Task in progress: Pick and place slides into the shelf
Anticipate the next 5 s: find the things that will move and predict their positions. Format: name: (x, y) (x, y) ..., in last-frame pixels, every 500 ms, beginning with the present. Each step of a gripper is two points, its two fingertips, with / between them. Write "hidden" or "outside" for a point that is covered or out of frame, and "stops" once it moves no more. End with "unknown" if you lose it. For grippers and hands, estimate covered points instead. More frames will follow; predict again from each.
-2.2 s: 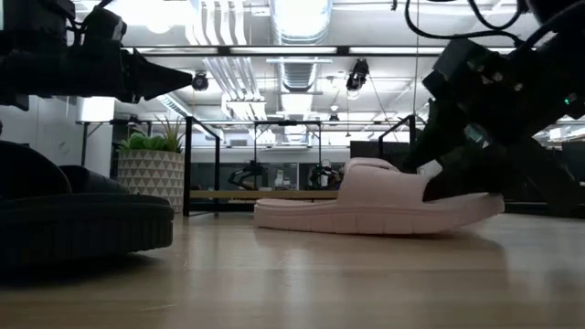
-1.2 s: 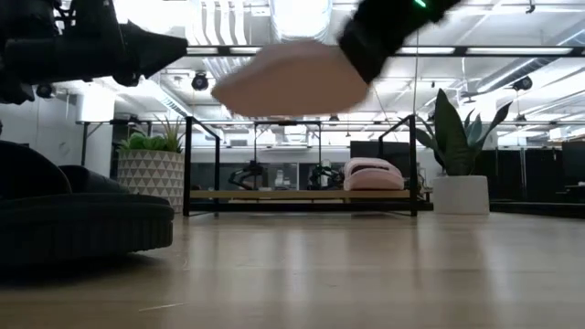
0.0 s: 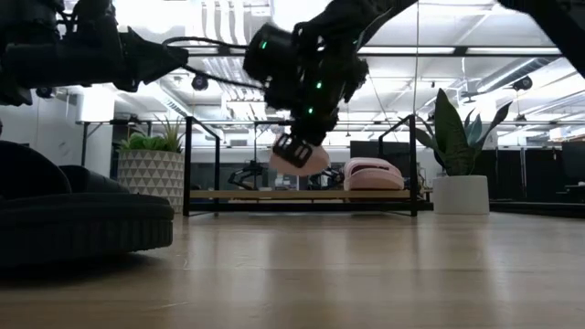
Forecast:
pink slide sandal: (300, 157) (312, 165) (323, 172) (329, 175) stops
robot's left gripper: (185, 54)/(185, 49) (185, 54)/(185, 49) (185, 54)/(186, 49) (185, 55)/(186, 49) (186, 57)/(187, 52) (186, 58)/(187, 53) (186, 58)/(187, 53) (186, 54)/(187, 49) (187, 49)/(188, 44) (189, 51)/(190, 47) (194, 66)/(194, 63)
robot's right gripper: (310, 138)/(310, 138) (319, 148)/(319, 148) (334, 156)/(334, 156) (337, 162)/(338, 161) (333, 170)/(340, 159) (324, 135)/(333, 125) (330, 30)/(339, 24) (412, 55)/(419, 54) outside (377, 6)/(371, 11) outside

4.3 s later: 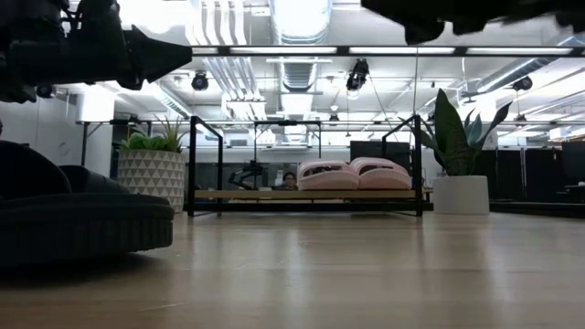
robot's left gripper: (188, 52)/(189, 47) (191, 59)/(192, 55) (196, 66)/(196, 63) (195, 65)/(195, 62) (196, 68)/(196, 64) (202, 99)/(200, 97) (161, 99)/(149, 97) (103, 147)/(89, 150) (85, 175)/(68, 183) (93, 177)/(77, 187) (105, 174)/(92, 187)
robot's right gripper: outside/(361, 4) (356, 14)/(354, 19) outside outside outside outside (338, 7)/(338, 9) (336, 30)/(338, 31) (336, 34)/(337, 35) stops

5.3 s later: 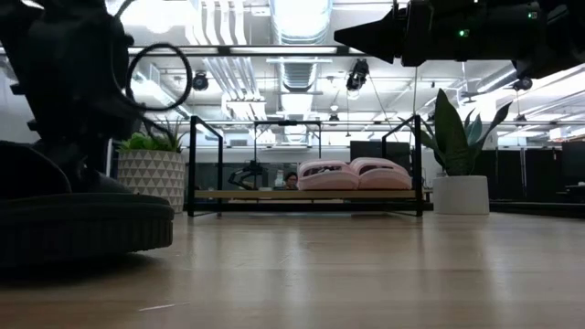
black slide sandal: (66, 207) (68, 203) (82, 126) (173, 103) (239, 98) (244, 138) (236, 164) (231, 171) (230, 173) stops
robot's left gripper: (104, 183)/(90, 197) (96, 190)/(95, 191) (144, 126)/(144, 126) (230, 59)/(230, 59) (257, 76)/(257, 76) (257, 119)/(257, 119) (248, 143)/(248, 143) (244, 150)/(244, 150) (244, 155)/(244, 155) (246, 150)/(246, 161) (246, 153)/(243, 167)
robot's right gripper: (336, 35)/(337, 36) (336, 35)/(337, 35) (336, 35)/(337, 35) (336, 35)/(337, 35) (336, 36)/(337, 36) (336, 46)/(337, 44) (336, 48)/(338, 47) (337, 52)/(339, 51) (337, 53)/(339, 51) (337, 59)/(339, 57) (337, 59)/(339, 57)

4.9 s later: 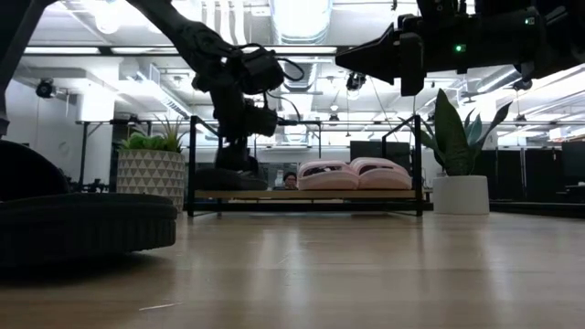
black slide sandal: (69, 214) (69, 214) (69, 214) (69, 214) (69, 214) (69, 214) (68, 213) (63, 197) (56, 171) (49, 144) (92, 102)
robot's left gripper: (246, 150)/(244, 165) (249, 137)/(246, 151) (248, 96)/(249, 98) (195, 98)/(194, 79) (120, 133)/(126, 114) (68, 133)/(72, 123) outside outside outside outside (121, 154)/(121, 154)
robot's right gripper: (337, 59)/(339, 57) (337, 60)/(339, 58) (338, 64)/(340, 61) (347, 64)/(351, 61) stops

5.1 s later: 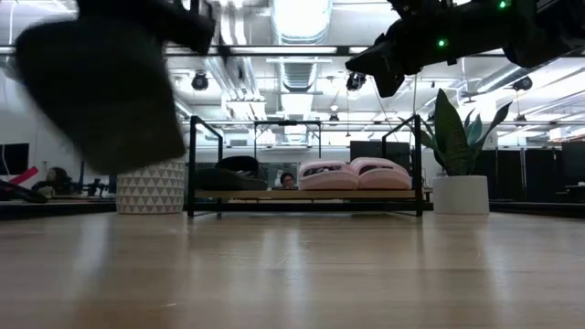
black slide sandal: (231, 176) (231, 176) (231, 176) (231, 176) (231, 176) (231, 176) (225, 175) (218, 175) stops
black slide sandal: (103, 93) (225, 14) (268, 33) (288, 89) (294, 130) (283, 152) (274, 163) (268, 171) stops
robot's left gripper: (148, 129)/(148, 129) (239, 13)/(239, 13) (285, 31)/(285, 31) (294, 84)/(294, 84) (298, 122)/(298, 122) (290, 141)/(290, 141) (278, 146)/(278, 146) (275, 160)/(275, 160) (277, 165)/(277, 165) (279, 162)/(276, 174) (286, 153)/(283, 168)
robot's right gripper: (348, 65)/(351, 62) (348, 65)/(351, 62) (363, 75)/(367, 72) (374, 81)/(377, 77) stops

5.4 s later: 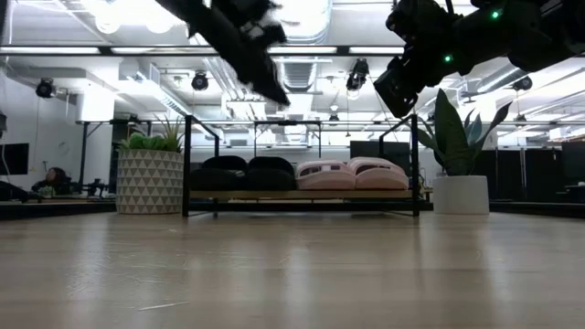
robot's left gripper: (291, 98)/(290, 102) (259, 48)/(258, 47) (199, 32)/(199, 32) (171, 47)/(171, 47) (150, 72)/(150, 72) (149, 93)/(149, 93) (149, 95)/(149, 95) (151, 101)/(151, 101) stops
robot's right gripper: (375, 84)/(379, 81) (375, 83)/(378, 79) (344, 67)/(346, 66) (355, 11)/(355, 11) (402, 25)/(402, 25) (401, 39)/(401, 39) (418, 60)/(418, 60) (449, 63)/(449, 63) (459, 77)/(459, 77) stops

